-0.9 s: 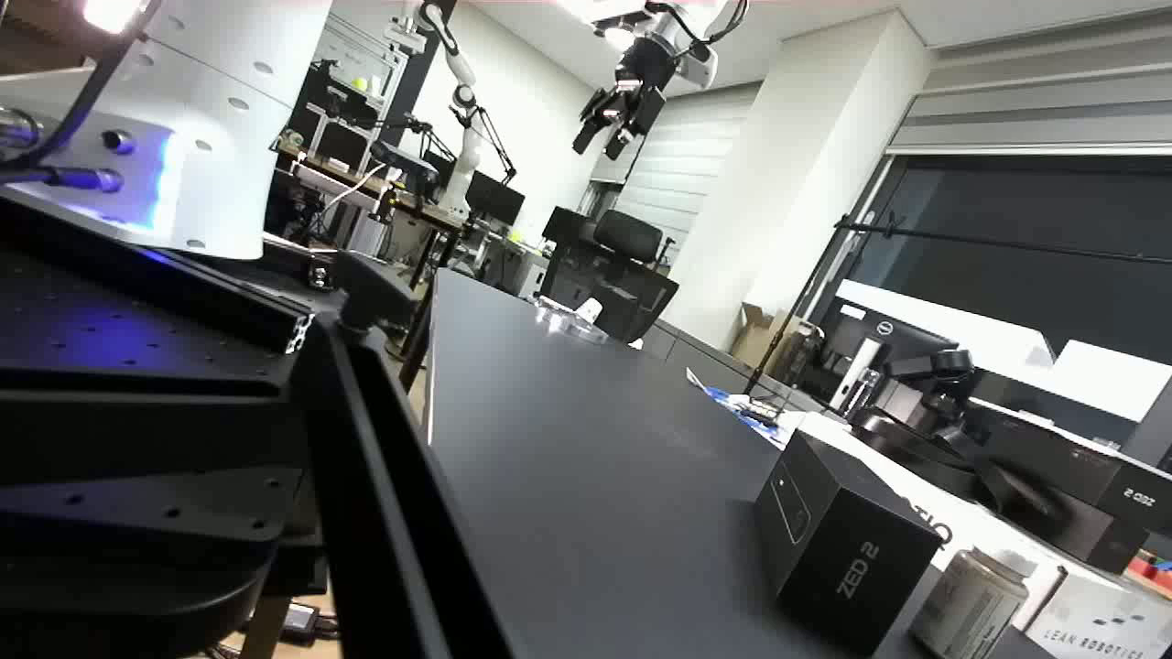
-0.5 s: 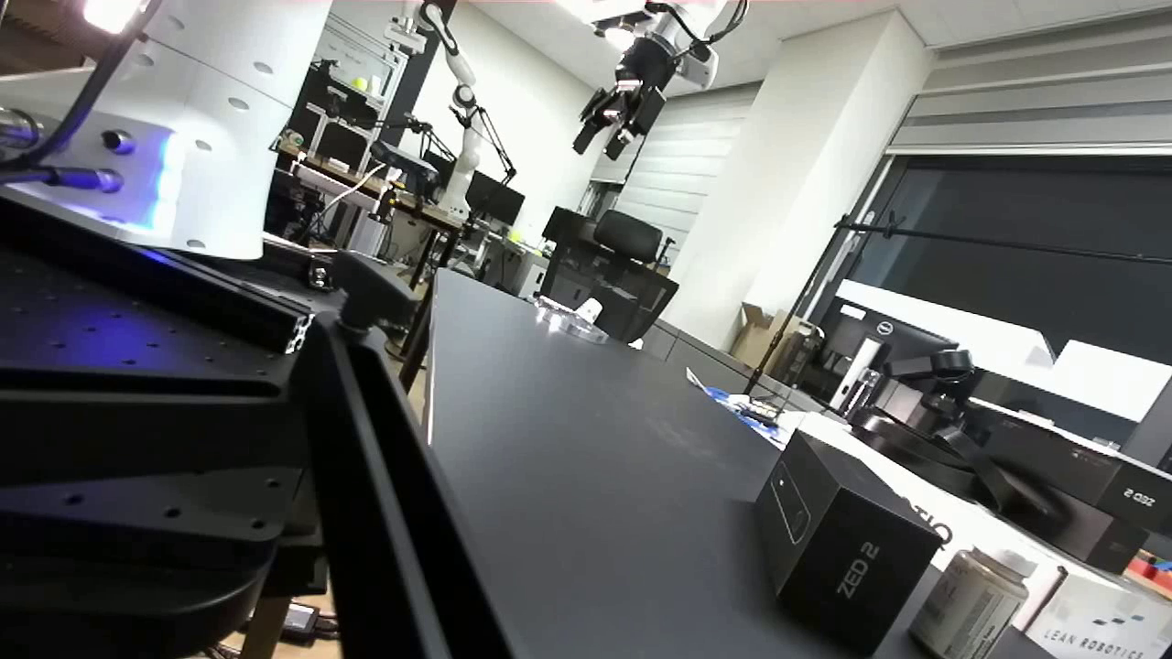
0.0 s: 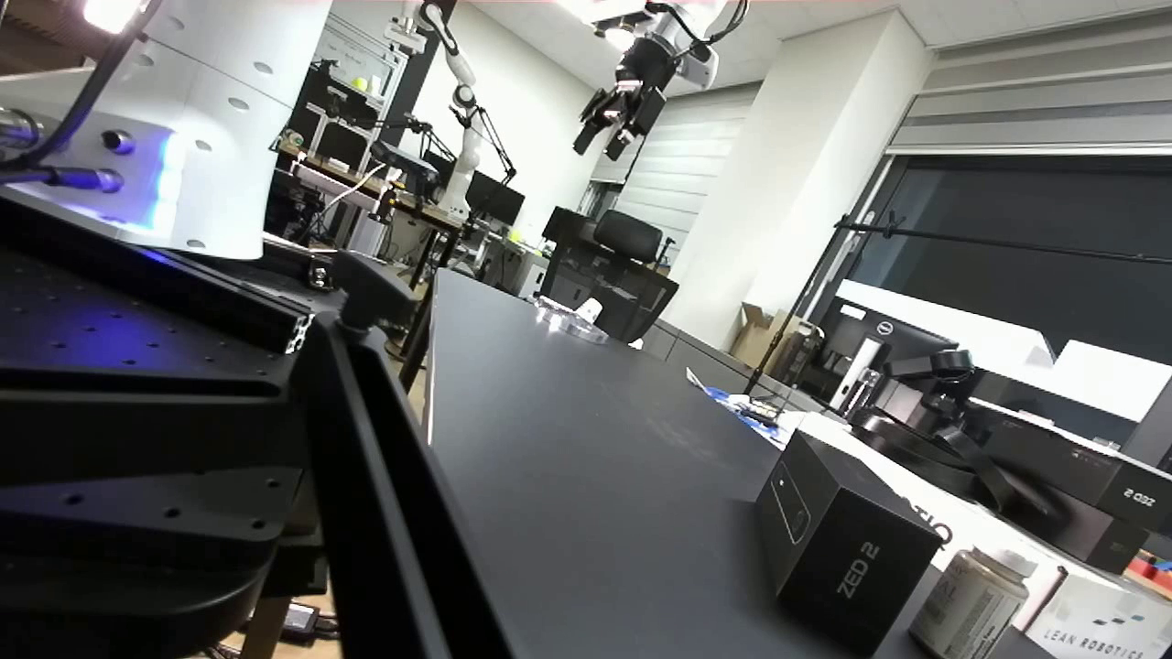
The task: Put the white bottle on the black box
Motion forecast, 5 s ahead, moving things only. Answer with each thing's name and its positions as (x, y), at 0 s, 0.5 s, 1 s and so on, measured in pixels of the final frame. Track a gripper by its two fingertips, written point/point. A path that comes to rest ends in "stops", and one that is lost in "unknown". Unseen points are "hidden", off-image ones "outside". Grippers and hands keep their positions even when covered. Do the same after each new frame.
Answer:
white bottle: (972, 604) (972, 604) (972, 604) (972, 604) (972, 604) (972, 604) (972, 604) (972, 604) (969, 599) (1003, 535) (996, 447)
black two-finger gripper: (577, 150)/(612, 157) (680, 202)/(719, 207) (781, 252)/(826, 257) (868, 293)/(923, 304) (956, 334)/(1019, 351) (1026, 382)/(1098, 407) (1027, 464)/(1105, 501) (1000, 516)/(1068, 564) (986, 531)/(1023, 577) (1025, 472)/(1051, 505) (1018, 378)/(1047, 412)

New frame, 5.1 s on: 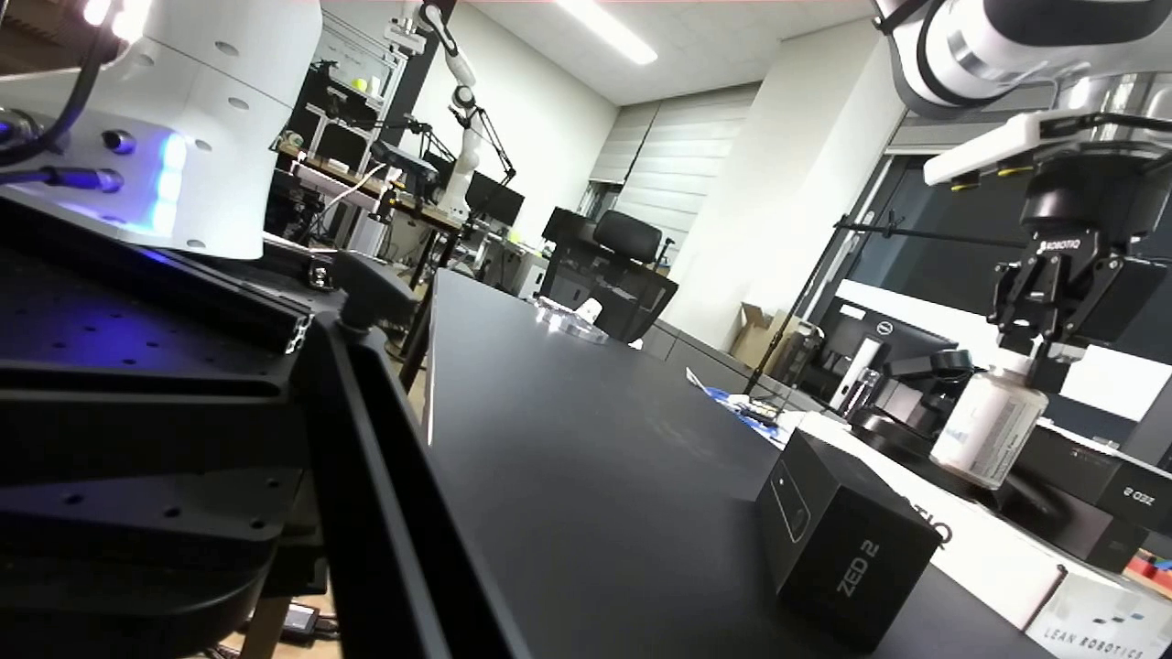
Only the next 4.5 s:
white bottle: (991, 423) (890, 401) (841, 389) (835, 384) (859, 396) (873, 415) stops
black two-finger gripper: (1013, 351)/(1042, 386) (915, 336)/(940, 368) (863, 329)/(887, 360) (853, 326)/(876, 356) (876, 334)/(900, 365) (888, 350)/(914, 380) (892, 353)/(918, 383) (890, 353)/(918, 383) (894, 345)/(931, 375) (897, 307)/(961, 327)

